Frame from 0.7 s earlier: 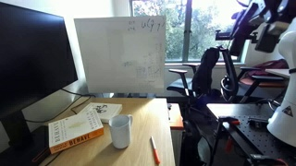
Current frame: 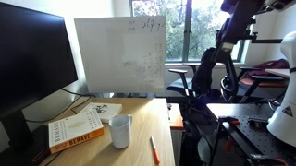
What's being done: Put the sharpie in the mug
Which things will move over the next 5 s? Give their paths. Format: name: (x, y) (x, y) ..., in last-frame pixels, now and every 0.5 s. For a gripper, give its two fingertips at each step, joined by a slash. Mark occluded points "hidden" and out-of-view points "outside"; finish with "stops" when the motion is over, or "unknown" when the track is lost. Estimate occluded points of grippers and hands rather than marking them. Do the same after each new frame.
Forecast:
orange-capped sharpie marker: (155, 150) (155, 150) (155, 150) (155, 150) (155, 150) (154, 150) (146, 147) (134, 137) (126, 125) (118, 113) (115, 110)
gripper: (214, 61)/(220, 62) (186, 95)/(171, 100) (169, 118)/(149, 122) (165, 137)/(146, 143) (165, 145)/(147, 150) (155, 150)/(146, 152) (150, 152)/(147, 153) (136, 135)/(133, 135) (124, 116)/(120, 115) (116, 108)/(112, 106) (113, 113)/(111, 110)

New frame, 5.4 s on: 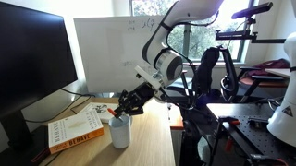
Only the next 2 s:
orange-capped sharpie marker: (116, 115) (119, 116) (119, 132) stops
gripper: (115, 118)/(114, 115) (119, 116)/(117, 112) (125, 118)/(118, 105) (140, 116)/(128, 101) (149, 113)/(134, 97)

